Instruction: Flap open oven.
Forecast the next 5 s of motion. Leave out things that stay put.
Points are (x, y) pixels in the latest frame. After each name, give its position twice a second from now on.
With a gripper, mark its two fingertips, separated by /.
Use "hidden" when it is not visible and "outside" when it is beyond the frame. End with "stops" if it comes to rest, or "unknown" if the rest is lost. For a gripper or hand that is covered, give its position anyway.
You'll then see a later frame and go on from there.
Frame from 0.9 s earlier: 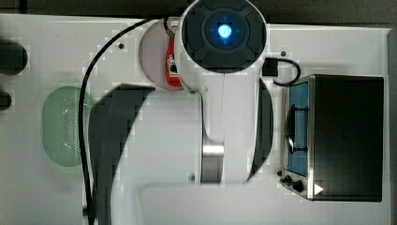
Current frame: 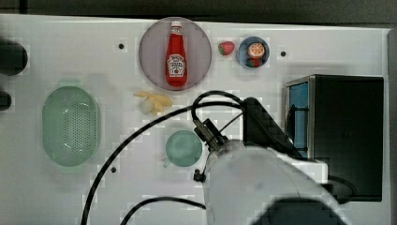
blue oven door: (298, 129) (298, 129) (298, 129) (298, 129) (298, 129) (298, 129) (298, 129) (297, 129) (287, 128) (273, 128) (265, 127)
gripper: (235, 165)/(214, 138) (230, 152)/(220, 140) (263, 143)/(250, 137) (310, 137)/(298, 134) (314, 135)/(303, 134) (310, 134)/(299, 133) (309, 133)/(299, 133) (308, 131)/(299, 131) (294, 127)/(283, 128) (264, 124)/(255, 124) (246, 130)/(238, 130)

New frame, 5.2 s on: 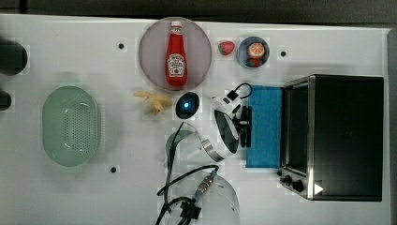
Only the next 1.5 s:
gripper: (245, 129)/(237, 130) (242, 128)/(235, 128) (229, 119)/(221, 117) (215, 104)/(205, 97)

